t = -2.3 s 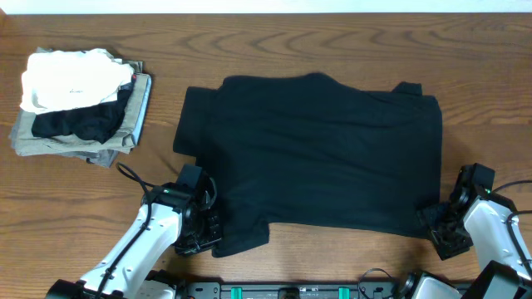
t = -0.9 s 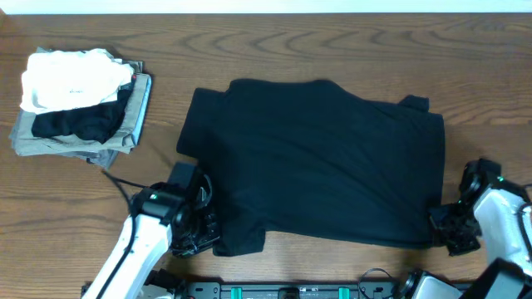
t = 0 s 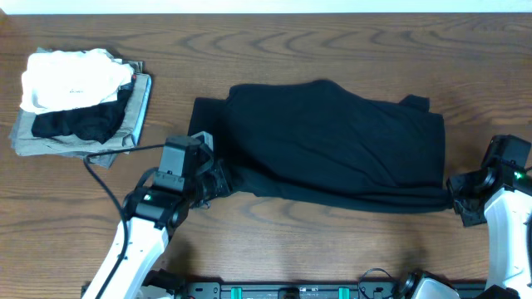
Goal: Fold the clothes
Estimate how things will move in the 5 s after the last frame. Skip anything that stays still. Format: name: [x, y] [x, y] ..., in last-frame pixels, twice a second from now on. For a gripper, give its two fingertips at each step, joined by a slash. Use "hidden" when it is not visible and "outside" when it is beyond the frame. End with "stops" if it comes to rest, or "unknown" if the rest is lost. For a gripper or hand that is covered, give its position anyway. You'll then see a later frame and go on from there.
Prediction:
robot's left gripper: [232, 173]/[233, 173] [223, 150]/[224, 150] [219, 139]/[221, 139] [203, 140]/[233, 137] [195, 151]/[227, 147] stops
robot's right gripper: [461, 202]/[461, 202] [456, 182]/[456, 182] [443, 168]/[443, 169] [440, 152]/[455, 180] [424, 176]/[440, 196] [412, 196]/[425, 213] [416, 200]/[416, 200] [418, 187]/[418, 187] [431, 153]/[431, 153] [427, 163]/[427, 163] [435, 193]/[436, 194]

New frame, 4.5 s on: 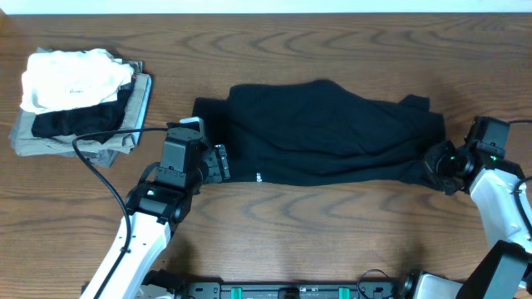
robot's left gripper: [195, 155]/[226, 151] [195, 155]/[226, 151] [195, 154]/[227, 151] [195, 154]/[227, 151] [195, 154]/[227, 151] [194, 156]/[226, 152] [194, 157]/[226, 154] [194, 157]/[226, 154] [199, 157]/[225, 155] [230, 173]/[253, 166] [246, 168]/[266, 157]
robot's right gripper: [427, 163]/[427, 163] [435, 193]/[436, 194] [437, 187]/[454, 213] [413, 144]/[427, 161] [365, 146]/[380, 161] [366, 144]/[379, 157] [369, 142]/[379, 154] [371, 140]/[373, 144] [379, 129]/[380, 131] [368, 99]/[383, 112] [359, 112]/[376, 124]

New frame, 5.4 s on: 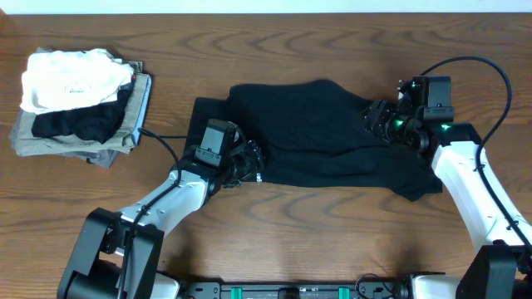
robot's left gripper: [249, 165]/[269, 154] [251, 164]/[268, 154] [259, 156]/[264, 153] [265, 141]/[266, 141] [261, 123]/[264, 122] [248, 125]/[271, 118] [222, 142]/[240, 125] [222, 138]/[238, 122] [229, 131]/[232, 127] [230, 117]/[231, 116] [221, 115]/[233, 105]

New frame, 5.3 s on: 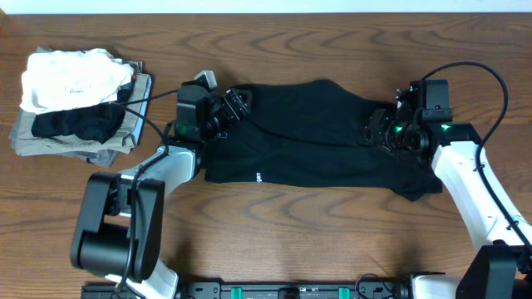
robot's left gripper: [232, 102]/[250, 93] [240, 144]/[259, 132] [255, 151]/[272, 138] [257, 146]/[271, 135] [264, 131]/[269, 127] [264, 116]/[268, 113] [254, 120]/[262, 115] [263, 144]/[272, 140] [270, 129]/[278, 125] [279, 130]/[286, 126] [287, 117]/[297, 114]

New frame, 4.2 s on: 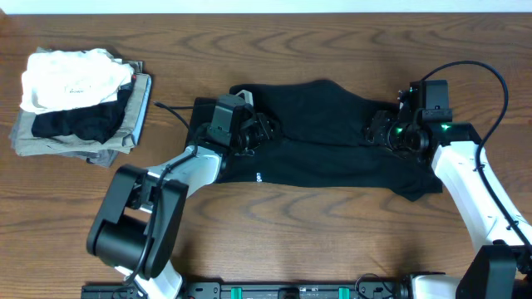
black t-shirt: [319, 139] [319, 139] [319, 139] [319, 139] [316, 140] [300, 144] [295, 145] [290, 147] [287, 149] stops
robot's left gripper: [271, 127]/[279, 123] [284, 124]/[291, 121] [270, 115]/[282, 110] [228, 149]/[239, 139] [218, 160]/[230, 150] [191, 164]/[201, 153] [189, 165]/[199, 153] [182, 166]/[192, 153] [166, 170]/[175, 156] [163, 168]/[171, 154] [156, 144]/[167, 132]
robot's right gripper: [364, 128]/[382, 139] [364, 128]/[382, 139] [364, 131]/[382, 141] [364, 132]/[383, 143] [377, 157]/[380, 159] [375, 179]/[376, 180] [371, 181]/[375, 183] [371, 183]/[371, 183] [375, 184]/[375, 184] [386, 182]/[386, 182] [394, 152]/[402, 155]

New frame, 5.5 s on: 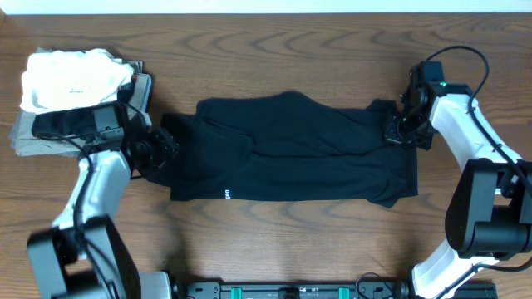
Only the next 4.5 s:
black t-shirt: [285, 152] [285, 152] [291, 159] [297, 165] [303, 172] [302, 172] [302, 172] [301, 173] [297, 179] [295, 183]
robot's left gripper: [174, 154]/[184, 144] [176, 159]/[186, 150] [178, 166]/[188, 155] [183, 194]/[192, 182] [169, 195]/[180, 183] [169, 162]/[179, 153] [193, 153]/[194, 152] [199, 167]/[200, 167] [194, 186]/[195, 185] [188, 197]/[189, 196]
robot's right gripper: [392, 143]/[392, 143] [389, 151]/[389, 151] [395, 155]/[395, 155] [407, 165]/[407, 165] [419, 178]/[419, 178] [413, 137]/[413, 137] [397, 134]/[397, 134] [389, 152]/[389, 152] [396, 175]/[396, 175] [414, 189]/[414, 189]

